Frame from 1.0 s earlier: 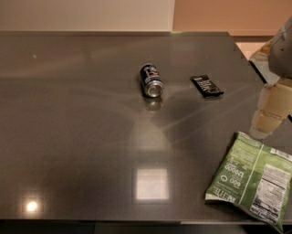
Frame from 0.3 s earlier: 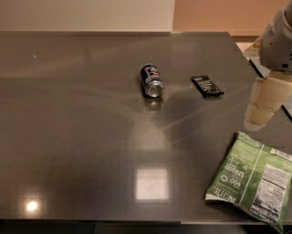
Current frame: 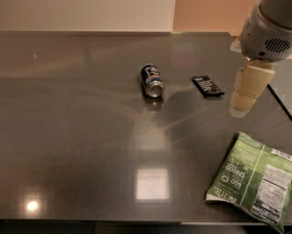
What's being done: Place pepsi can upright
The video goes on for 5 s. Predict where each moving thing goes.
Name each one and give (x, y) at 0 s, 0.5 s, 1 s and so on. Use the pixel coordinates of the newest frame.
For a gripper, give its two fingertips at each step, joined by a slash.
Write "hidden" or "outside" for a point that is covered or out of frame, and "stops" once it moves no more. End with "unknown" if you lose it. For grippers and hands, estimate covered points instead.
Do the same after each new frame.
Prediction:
blue pepsi can: (152, 81) (152, 81) (152, 81) (152, 81) (152, 81) (152, 81) (152, 81) (152, 81) (152, 81) (154, 79) (154, 75)
robot gripper: (237, 114)/(232, 48) (209, 92)/(216, 39) (180, 75)/(204, 33) (159, 72)/(196, 39) (144, 74)/(188, 48) (134, 77)/(183, 56) (132, 80)/(182, 61) (130, 81)/(179, 63) (134, 83)/(174, 68) (142, 83)/(164, 73) (141, 77)/(162, 67)

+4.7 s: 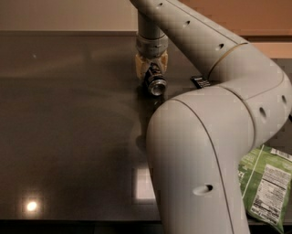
blue pepsi can: (155, 79) (154, 73) (152, 69) (149, 65) (146, 63) (147, 62) (155, 67) (161, 73) (161, 80) (160, 85) (159, 87)
robot gripper: (142, 82)/(164, 73) (141, 74)/(161, 64) (137, 68)/(155, 57) (133, 64)/(147, 51) (131, 62)/(143, 47) (134, 61)/(144, 45) (143, 66)/(152, 49) (151, 73)/(159, 55) (152, 80)/(159, 62) (152, 86)/(159, 68) (150, 88)/(158, 70)

